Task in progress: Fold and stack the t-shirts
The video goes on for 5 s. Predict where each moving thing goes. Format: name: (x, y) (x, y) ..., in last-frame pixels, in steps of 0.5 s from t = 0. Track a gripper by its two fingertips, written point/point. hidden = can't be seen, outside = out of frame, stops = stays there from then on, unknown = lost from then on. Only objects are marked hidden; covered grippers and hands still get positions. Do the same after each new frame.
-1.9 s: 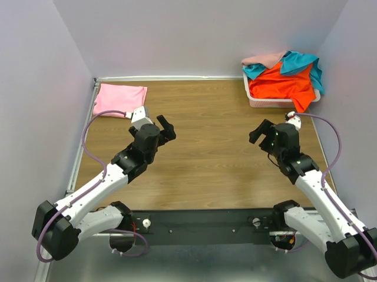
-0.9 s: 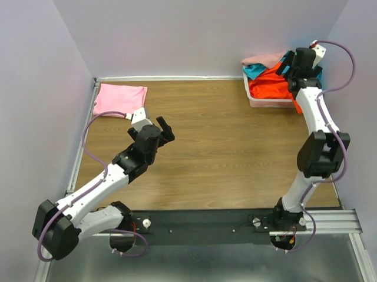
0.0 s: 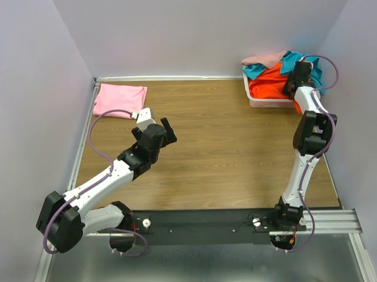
orange t-shirt: (283, 85) (286, 82) (293, 75) (261, 84) (212, 122) (213, 153) (216, 157) (216, 157) (210, 148) (192, 120) (194, 143)
robot's left gripper: (153, 136)/(172, 130) (152, 134)/(171, 128) (152, 133)/(171, 127) (151, 136)/(169, 130) (144, 143)/(161, 135) (145, 154)/(162, 145) (152, 147)/(168, 140) (166, 143)/(166, 143) (165, 126)/(165, 126) (130, 103)/(130, 103) (135, 93)/(136, 93)
robot's right gripper: (285, 92)/(291, 94) (289, 86)/(289, 86) (304, 34)/(304, 34) (285, 16)/(285, 16) (228, 57)/(228, 57) (258, 132)/(272, 139) (224, 130)/(243, 131) (214, 130)/(222, 130) (236, 114)/(236, 114) (254, 98)/(254, 98) (259, 89)/(259, 89)

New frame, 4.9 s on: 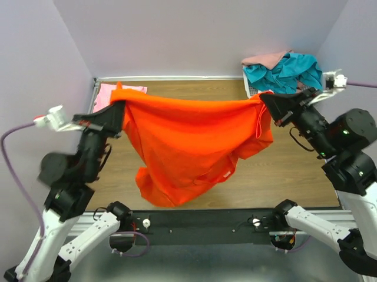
orange t-shirt: (190, 140) (209, 156) (214, 160) (214, 160) (214, 160) (212, 157) (208, 152) (206, 147) (212, 125) (224, 100) (214, 83)
robot's left gripper: (124, 98)/(124, 98) (132, 128)/(149, 119) (168, 142)/(187, 141) (211, 194)/(225, 206) (218, 204)/(226, 213) (217, 201)/(217, 201) (207, 168)/(207, 168) (198, 170)/(198, 170) (181, 112)/(181, 112) (133, 70)/(133, 70) (145, 24)/(145, 24)
robot's right gripper: (262, 92)/(262, 92) (248, 116)/(267, 120) (255, 126)/(274, 133) (266, 141)/(282, 152) (268, 147)/(283, 159) (266, 146)/(280, 158) (259, 153)/(272, 163) (261, 161)/(262, 163) (277, 102)/(277, 102) (312, 53)/(312, 53) (277, 35)/(277, 35)

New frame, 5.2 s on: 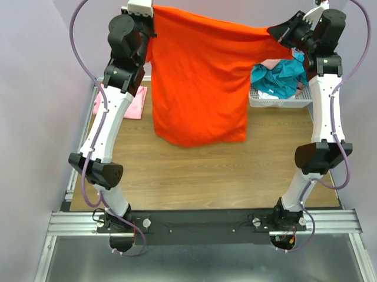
orange t-shirt: (205, 75) (206, 66) (200, 125) (206, 144) (206, 144) (207, 145) (212, 151) (215, 157) (211, 150) (210, 140) (210, 140)
robot's left gripper: (143, 6)/(143, 6) (136, 63)/(136, 63) (167, 149)/(175, 150) (166, 147)/(186, 146) (163, 118)/(182, 116) (167, 136)/(184, 135) (191, 168)/(208, 173) (164, 139)/(183, 136) (158, 147)/(176, 143) (153, 144)/(170, 138) (135, 165)/(151, 154)
robot's right gripper: (269, 29)/(269, 29) (263, 68)/(263, 68) (252, 147)/(254, 149) (265, 139)/(281, 150) (257, 144)/(273, 154) (253, 135)/(268, 144) (248, 122)/(264, 128) (243, 144)/(260, 151) (235, 136)/(253, 140) (232, 125)/(249, 127) (241, 130)/(259, 136)

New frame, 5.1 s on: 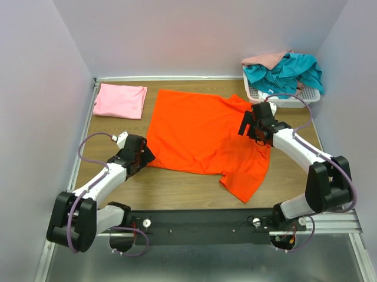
orange t-shirt: (210, 140) (210, 140) (210, 140) (210, 140) (210, 139) (210, 134) (206, 114) (191, 85) (206, 116) (205, 155) (201, 157)
robot's left gripper: (137, 166)/(151, 156) (146, 162)/(146, 162) (145, 159)/(145, 159) (145, 158)/(145, 158) (145, 158)/(145, 158) (146, 146)/(146, 146) (142, 90)/(142, 90) (97, 58)/(97, 58) (82, 69)/(82, 69) (141, 93)/(141, 93) (148, 109)/(148, 109)
robot's right gripper: (242, 132)/(260, 138) (244, 133)/(262, 140) (219, 169)/(239, 168) (234, 197)/(252, 197) (239, 200)/(242, 200) (245, 178)/(245, 178) (255, 99)/(255, 99) (305, 55)/(305, 55) (332, 41)/(332, 41) (261, 80)/(261, 80) (243, 106)/(243, 106)

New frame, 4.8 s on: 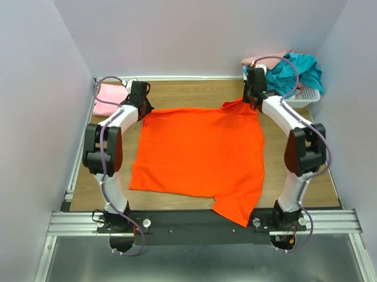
orange t-shirt: (201, 157) (200, 156) (199, 157) (199, 160) (199, 161) (199, 161) (200, 160) (204, 154) (207, 150) stops
robot's left gripper: (147, 109)/(147, 109) (147, 105)/(147, 105) (143, 112)/(143, 112) (143, 121)/(143, 121) (142, 123)/(142, 123) (132, 120)/(148, 112) (143, 125)/(159, 118) (147, 121)/(162, 115) (146, 119)/(161, 112) (139, 156)/(154, 145) (135, 174)/(149, 161)
robot's right gripper: (247, 98)/(247, 98) (244, 104)/(244, 104) (251, 123)/(251, 123) (248, 143)/(248, 143) (243, 157)/(247, 159) (235, 138)/(251, 144) (232, 131)/(248, 137) (238, 120)/(253, 127) (241, 120)/(258, 127) (250, 129)/(267, 138) (250, 130)/(267, 139)

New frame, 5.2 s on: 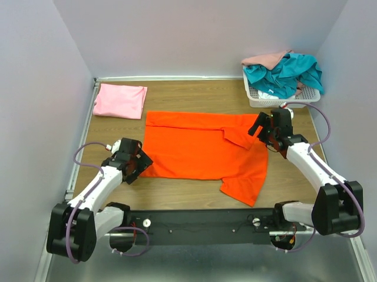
orange t-shirt: (207, 150) (207, 150) (207, 150) (207, 150) (207, 150) (207, 149) (206, 144) (206, 137) (204, 133) (203, 130) (203, 130)
robot's left gripper: (137, 176)/(150, 164) (146, 172)/(146, 172) (146, 168)/(146, 168) (143, 165)/(143, 165) (142, 165)/(142, 165) (141, 164)/(141, 164) (143, 153)/(143, 153) (145, 139)/(145, 139) (144, 129)/(144, 129) (144, 128)/(146, 127) (137, 125)/(152, 114)
robot's right gripper: (250, 131)/(267, 139) (250, 131)/(267, 140) (234, 149)/(252, 154) (226, 198)/(245, 197) (235, 202)/(248, 201) (242, 197)/(242, 197) (243, 165)/(243, 165) (247, 141)/(247, 141) (246, 126)/(246, 126) (242, 120)/(242, 120) (232, 117)/(251, 118)

